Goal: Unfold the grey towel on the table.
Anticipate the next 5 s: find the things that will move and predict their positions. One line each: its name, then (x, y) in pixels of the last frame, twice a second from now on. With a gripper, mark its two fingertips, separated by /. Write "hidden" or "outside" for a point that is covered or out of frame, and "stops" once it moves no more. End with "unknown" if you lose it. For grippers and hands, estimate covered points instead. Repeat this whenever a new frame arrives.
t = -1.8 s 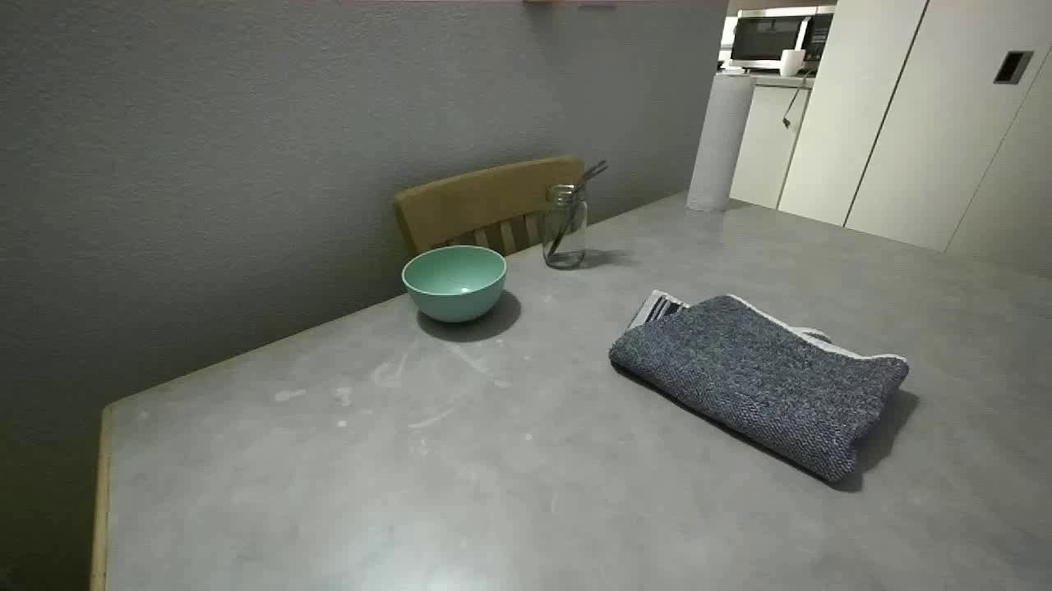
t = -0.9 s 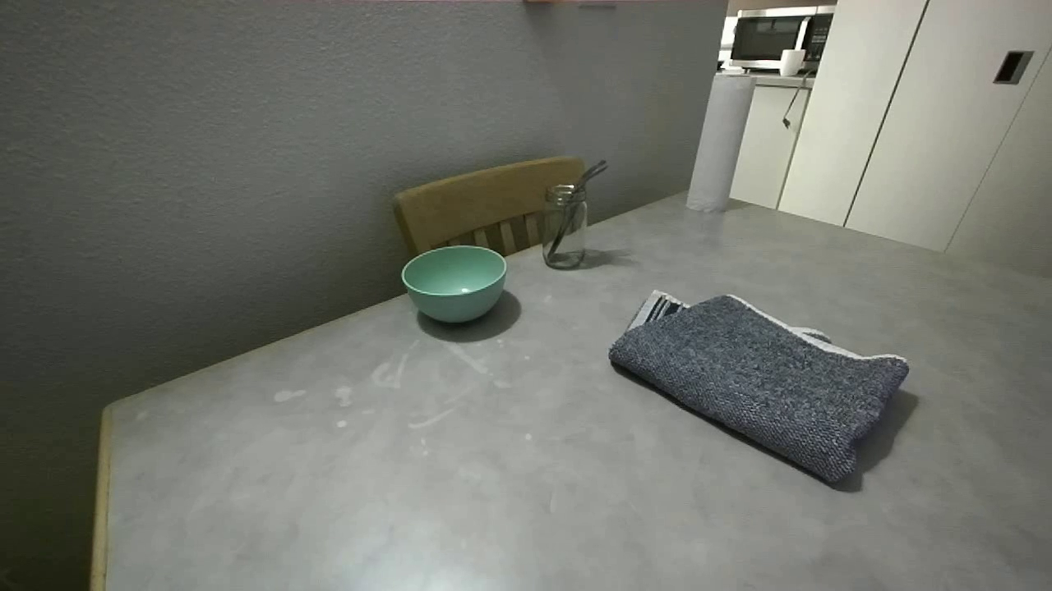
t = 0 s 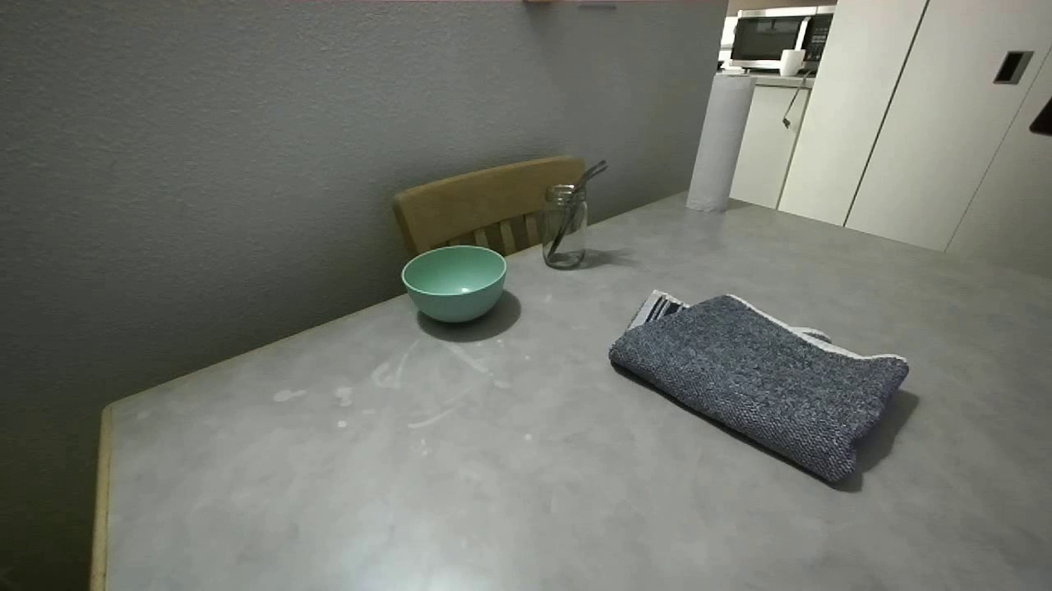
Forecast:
gripper: outside (1030, 181)/(1041, 168) (960, 185)/(971, 167) (963, 226)/(961, 205) (953, 289)/(933, 277) (954, 334)/(921, 326) (949, 338)/(916, 331) (954, 348)/(919, 342) (936, 369)/(902, 358) (913, 380)/(878, 367) (904, 377)/(867, 364)

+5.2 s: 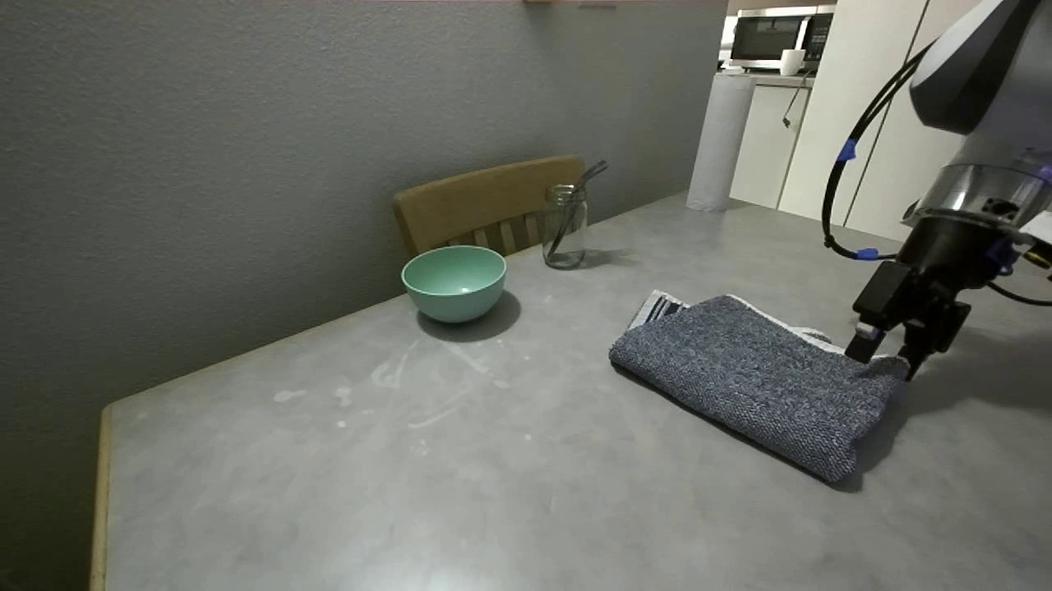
grey towel: (759, 379) (759, 379) (761, 379) (760, 387) (754, 385) (755, 386) (779, 412) (802, 434) (793, 441) (764, 441) (731, 436)
gripper: (899, 378)/(863, 363) (882, 384)/(859, 372) (865, 380)/(862, 379) (858, 376)/(857, 376) (838, 354)/(838, 355) (815, 354)/(817, 354) (876, 391)/(880, 391) (951, 439)/(956, 438) (910, 440)/(915, 439) (790, 388)/(791, 387) (666, 316)/(666, 315)

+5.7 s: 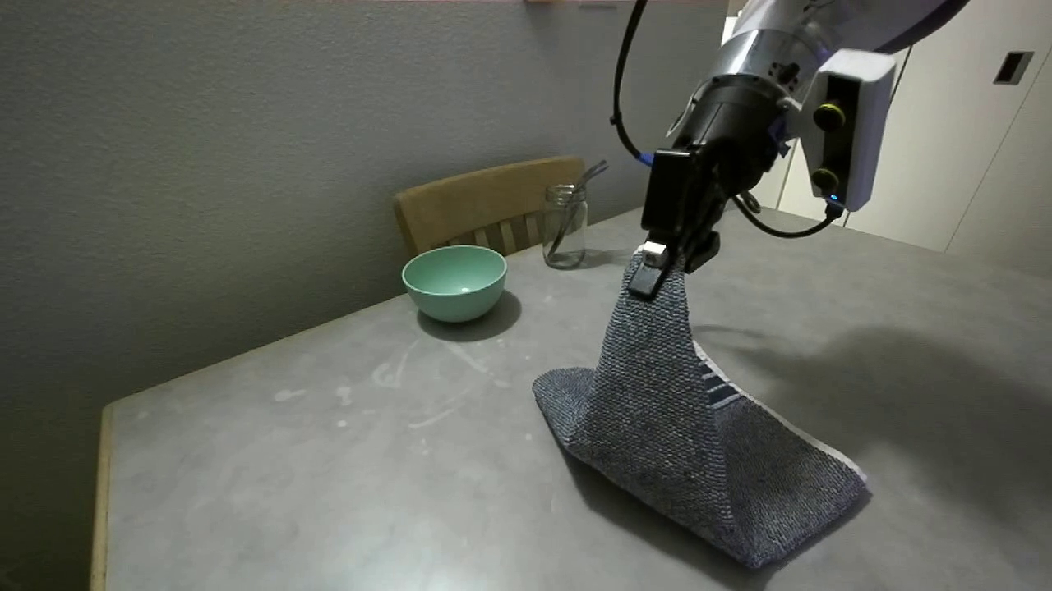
grey towel: (687, 430) (702, 451) (723, 479) (724, 496) stops
gripper: (645, 301)/(644, 300) (684, 336)/(683, 335) (781, 474)/(782, 472) (806, 492)/(825, 497) (786, 382)/(792, 379) (816, 327)/(810, 294) (858, 338)/(872, 294) (852, 342)/(863, 298) (801, 363)/(803, 323) (736, 398)/(725, 367) (737, 403)/(718, 387)

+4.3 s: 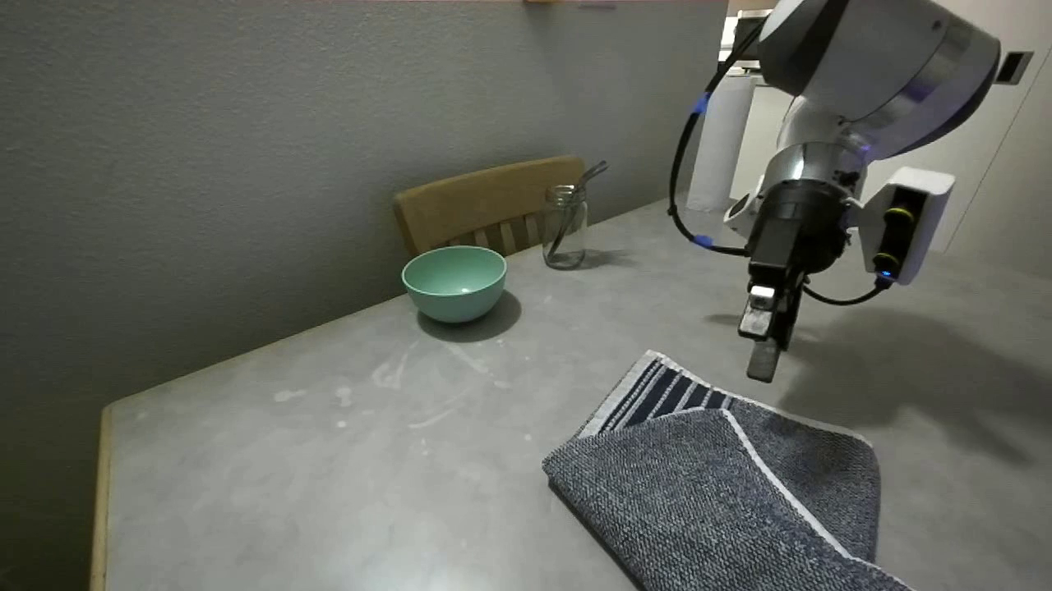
grey towel: (725, 496) (725, 496) (724, 496) (721, 497) (715, 499) (712, 501) (709, 499) (701, 493) (696, 493) (685, 512) (679, 524)
gripper: (761, 380)/(757, 344) (732, 410)/(714, 388) (731, 404)/(713, 392) (710, 430)/(689, 422) (703, 433)/(690, 427) (693, 436)/(691, 435) (665, 437)/(664, 436) (619, 407)/(618, 406) (565, 407)/(563, 403) (545, 472)/(529, 449) (558, 435)/(514, 383)

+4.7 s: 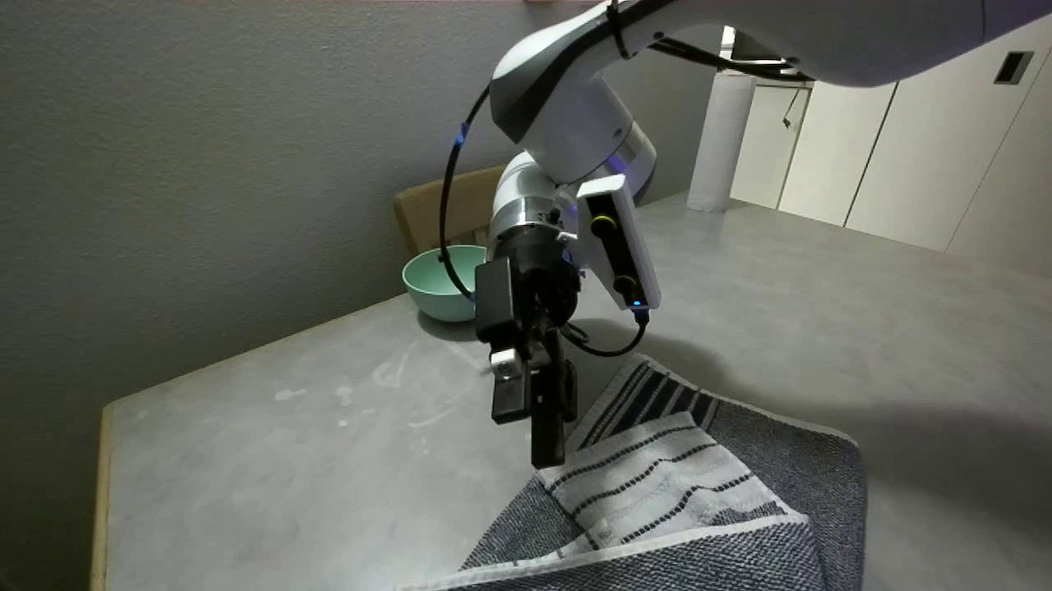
grey towel: (679, 524) (679, 524) (679, 524) (679, 524) (679, 524) (679, 524) (679, 523) (677, 517) (727, 497) (754, 482) (731, 509)
gripper: (547, 469)/(516, 430) (572, 392)/(526, 334) (590, 342)/(555, 307) (581, 368)/(567, 361) (627, 377)/(627, 377) (643, 391)/(643, 391) (653, 405)/(653, 405) (666, 402)/(665, 402) (730, 383)/(729, 383) (768, 377)/(762, 379) (751, 388)/(709, 399)

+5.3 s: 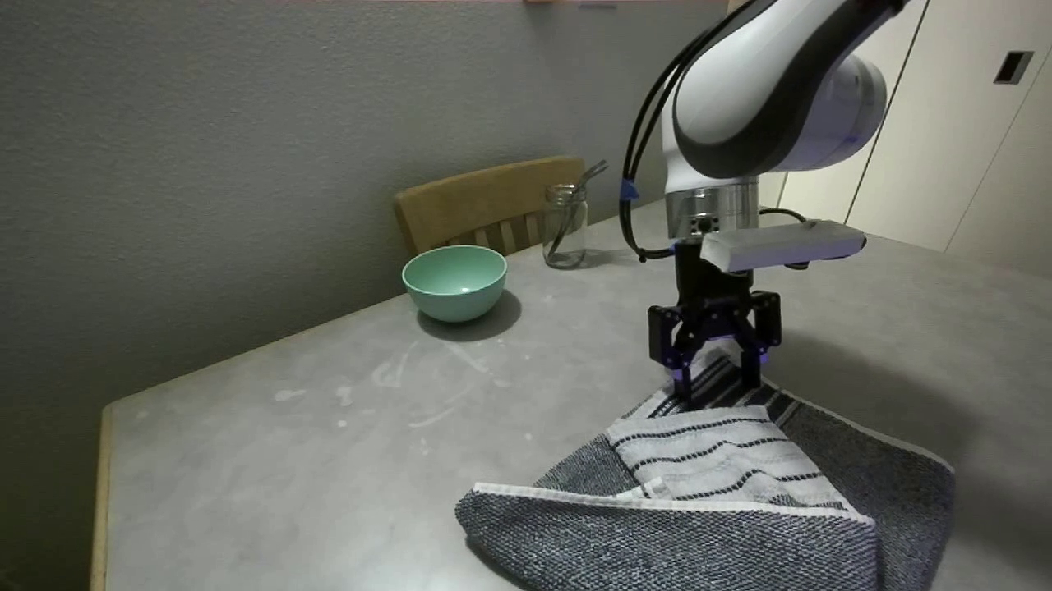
gripper: (747, 386)/(687, 399) (733, 396)/(664, 403) (717, 406)/(645, 407) (719, 419)/(651, 423) (771, 428)/(705, 433) (795, 415)/(731, 422) (798, 412)/(736, 421) (791, 411)/(734, 421) (786, 411)/(735, 422) (772, 420)/(736, 428) (754, 429)/(745, 432)

